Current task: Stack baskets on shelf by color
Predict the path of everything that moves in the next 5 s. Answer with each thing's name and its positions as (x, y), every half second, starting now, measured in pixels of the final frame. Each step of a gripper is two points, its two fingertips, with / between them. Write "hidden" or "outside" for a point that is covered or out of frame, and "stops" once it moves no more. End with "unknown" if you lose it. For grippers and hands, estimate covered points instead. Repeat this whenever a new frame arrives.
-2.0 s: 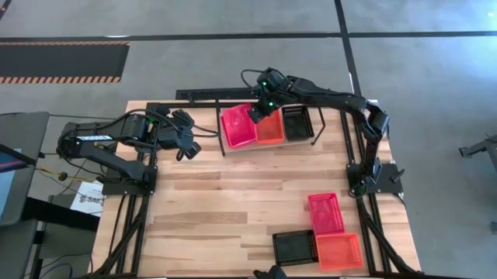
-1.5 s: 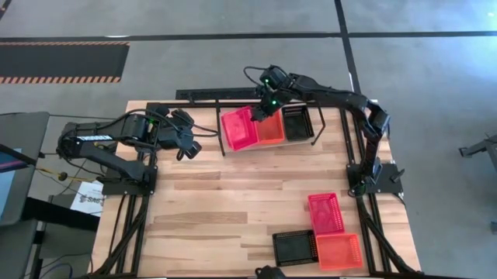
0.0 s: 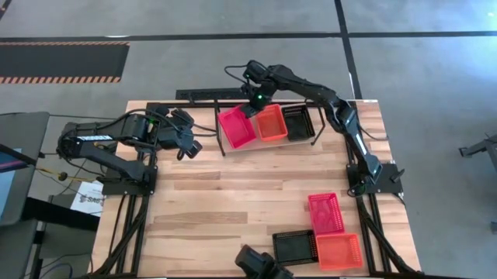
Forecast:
pink basket: (325, 214) (325, 214) (325, 214) (325, 214) (325, 214) (325, 214) (325, 214) (324, 214) (315, 205) (290, 157) (256, 121)
robot's right gripper: (245, 118)/(245, 118) (245, 116)/(248, 113) (246, 129)/(247, 128) (260, 154)/(260, 153) (282, 164)/(282, 163) (332, 201)/(338, 200) (333, 217)/(344, 217) (333, 217)/(342, 216) (331, 212)/(331, 212) (297, 162)/(297, 162) (262, 112)/(262, 112)

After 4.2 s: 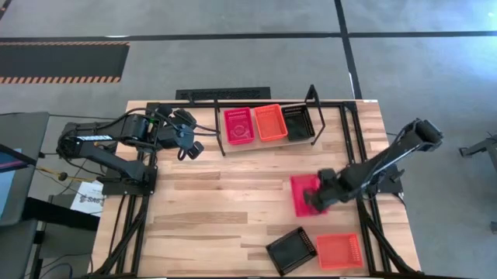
pink basket: (309, 195) (277, 133) (241, 113) (236, 118) (241, 120) (240, 122) (241, 120) (241, 122) (241, 124) (240, 123) (237, 125)
robot's right gripper: (320, 199)/(320, 199) (286, 136)/(286, 135) (250, 115)/(250, 115) (246, 122)/(246, 122) (250, 122)/(250, 122) (249, 126)/(249, 126) (251, 121)/(251, 121) (252, 124)/(252, 124) (249, 127)/(251, 126) (246, 126)/(251, 125) (241, 116)/(246, 114)

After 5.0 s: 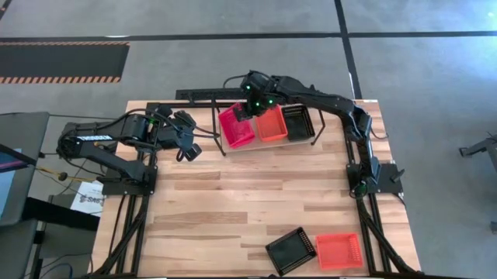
orange basket: (339, 251) (339, 251) (339, 251) (339, 251) (339, 251) (339, 251) (339, 251) (339, 251) (338, 250) (334, 243) (329, 236)
black basket: (291, 251) (291, 251) (291, 251) (291, 251) (291, 251) (291, 251) (291, 251) (291, 251) (290, 251) (283, 248) (276, 245)
robot's left gripper: (193, 129)/(193, 129) (193, 129)/(193, 129) (193, 130)/(193, 130) (193, 131)/(193, 131) (193, 131)/(193, 131) (199, 141)/(199, 141) (219, 168)/(219, 168) (225, 168)/(225, 168) stops
robot's right gripper: (241, 116)/(246, 114) (243, 125)/(245, 124) (245, 128)/(245, 128) (277, 156)/(277, 156) (292, 200)/(293, 199) (329, 224)/(331, 223) (348, 234)/(349, 231) (352, 240)/(355, 236) (338, 246)/(344, 238) (336, 238)/(339, 229) (329, 226)/(330, 226)

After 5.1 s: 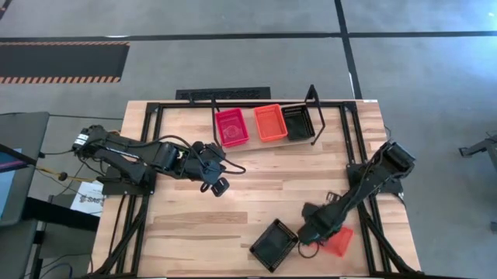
orange basket: (328, 235) (297, 164) (285, 139) (270, 133) (269, 132) (267, 131) (265, 130) (265, 134) (269, 130) (271, 119) (269, 110)
robot's left gripper: (225, 168)/(225, 168) (233, 147)/(233, 147) (252, 154)/(254, 157) (248, 138)/(254, 146) (256, 138)/(262, 147) (250, 130)/(252, 132) (253, 132)/(253, 132) (248, 128)/(248, 128) (259, 130)/(259, 130) (254, 109)/(254, 109) (260, 108)/(260, 108)
robot's right gripper: (328, 218)/(328, 218) (307, 152)/(307, 151) (295, 127)/(295, 127) (279, 122)/(279, 122) (277, 116)/(278, 116) (274, 121)/(274, 121) (274, 131)/(275, 130) (270, 155)/(276, 143) (288, 162)/(291, 147) (305, 140)/(309, 129) (312, 128)/(318, 116)

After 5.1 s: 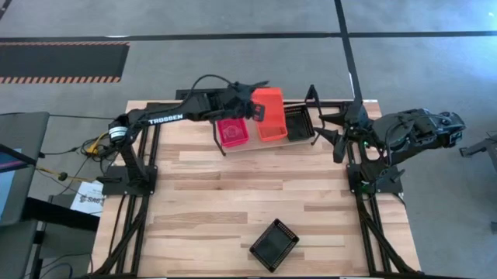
orange basket: (269, 108) (269, 111) (270, 115) (269, 114) (269, 119) (270, 123) (271, 124) (272, 125) stops
robot's left gripper: (254, 106)/(254, 106) (255, 100)/(255, 100) (257, 111)/(257, 111) (254, 112)/(254, 112) (254, 118)/(254, 118) (256, 122)/(256, 122) (256, 123)/(256, 123) (260, 116)/(262, 116) (254, 114)/(258, 115) (246, 116)/(250, 119) (231, 129)/(232, 130)
robot's right gripper: (314, 129)/(319, 117) (316, 131)/(321, 118) (317, 132)/(322, 120) (317, 132)/(322, 120) (317, 133)/(322, 120) (317, 134)/(322, 121) (314, 136)/(319, 124) (314, 136)/(319, 124) (314, 135)/(319, 125) (313, 129)/(318, 120) (288, 144)/(288, 144)

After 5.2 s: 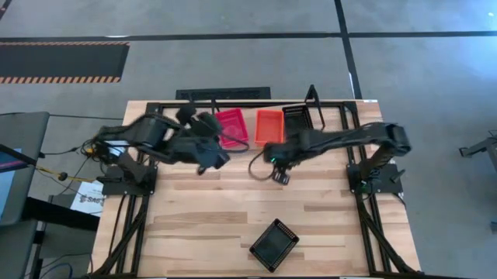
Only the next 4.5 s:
robot's left gripper: (223, 128)/(223, 128) (196, 128)/(196, 128) (190, 141)/(190, 141) stops
robot's right gripper: (280, 162)/(280, 162) (272, 172)/(272, 172) (272, 156)/(272, 156) (274, 142)/(274, 142) (274, 144)/(274, 144) (264, 133)/(264, 133) (257, 138)/(257, 138) (253, 139)/(253, 139) (242, 132)/(242, 132) (237, 138)/(237, 138)

